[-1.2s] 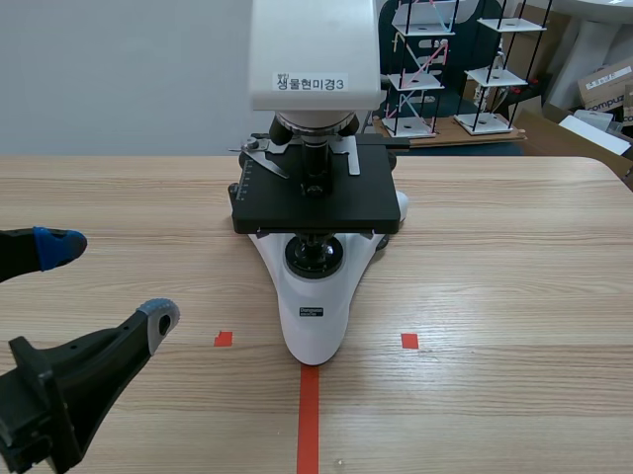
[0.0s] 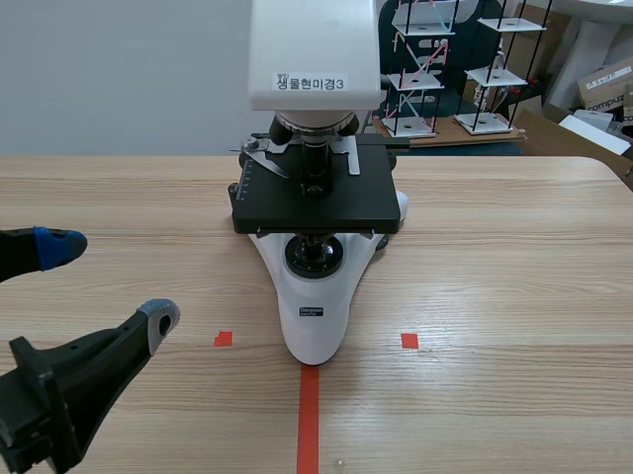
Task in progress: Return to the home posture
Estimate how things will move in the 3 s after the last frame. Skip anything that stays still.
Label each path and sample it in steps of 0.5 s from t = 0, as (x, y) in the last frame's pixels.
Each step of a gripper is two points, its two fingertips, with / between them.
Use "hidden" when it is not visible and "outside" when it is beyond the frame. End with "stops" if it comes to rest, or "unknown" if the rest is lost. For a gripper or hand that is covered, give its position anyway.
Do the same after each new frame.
right gripper: outside outside (559, 164)/(460, 229) (565, 230)/(465, 295) (575, 236)/(473, 300) stops

